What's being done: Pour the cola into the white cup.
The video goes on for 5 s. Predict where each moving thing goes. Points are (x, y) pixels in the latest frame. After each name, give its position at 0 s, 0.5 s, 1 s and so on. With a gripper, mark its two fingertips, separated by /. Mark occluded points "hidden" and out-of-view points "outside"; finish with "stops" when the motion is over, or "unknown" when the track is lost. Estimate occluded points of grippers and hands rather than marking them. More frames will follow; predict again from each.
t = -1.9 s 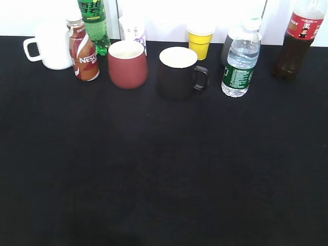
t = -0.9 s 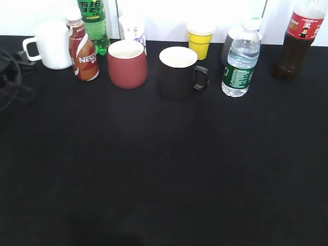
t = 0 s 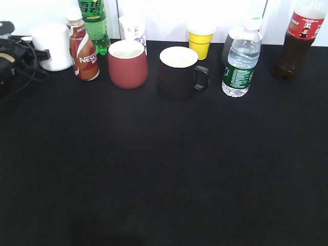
white mug: (50, 47) (24, 72) (68, 89) (68, 89) (67, 86) (67, 86) (67, 86) (76, 95) (82, 100) (83, 104) (85, 108)
cola bottle with red label: (299, 37) (299, 37) (299, 37) (300, 37) (300, 37) (301, 33) (316, 15) (292, 4) (189, 3) (162, 25) (142, 45)
robot's left gripper: (31, 47)/(33, 46) outside (41, 69)/(44, 70) (41, 69)/(44, 70) (40, 66)/(43, 67) (40, 66)/(43, 67) (40, 66)/(43, 67) (57, 72)/(60, 74) (61, 74)/(64, 75) (61, 76)/(64, 77) (64, 82)/(67, 83)
robot's right gripper: outside outside outside (297, 57)/outside (283, 51)/(311, 51) (283, 48)/(301, 48) (295, 27)/(313, 25) outside (166, 11)/outside (164, 39)/(172, 15) (167, 38)/(169, 15)

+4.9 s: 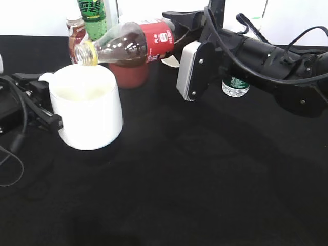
white mug: (85, 106) (85, 112) (85, 112) (84, 106) (82, 100) (61, 84) (47, 66) (40, 52) (51, 49) stops
cola bottle with red label: (141, 43) (143, 50) (143, 49) (143, 43) (168, 20) (185, 8) (246, 19) (298, 28) (305, 29) (326, 42) (314, 37)
robot's left gripper: (64, 78)/(67, 79) (64, 84)/(67, 85) (64, 85)/(67, 86) (64, 79)/(67, 80) (59, 71)/(62, 72) (36, 65)/(38, 65) outside (21, 44)/(23, 44) (29, 47)/(40, 47) outside/(11, 59) outside/(9, 42)
robot's right gripper: (167, 38)/(170, 15) (168, 38)/(168, 16) (168, 36)/(168, 14) (167, 36)/(169, 14) (163, 36)/(174, 14) (162, 17)/(178, 11) (256, 34)/(277, 32) (273, 32)/(296, 30) (276, 31)/(299, 30) outside (290, 42)/(307, 41)

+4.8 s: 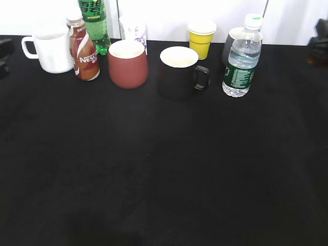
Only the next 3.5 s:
cola bottle with red label: (326, 38) (297, 34) (298, 41) stops
robot's left gripper: outside/(9, 45) outside/(11, 43) outside/(6, 42) outside/(7, 104) outside outside outside outside
robot's right gripper: (321, 25)/outside (278, 48)/(295, 46) (285, 55)/(311, 53) (289, 120)/(323, 115) outside outside outside outside

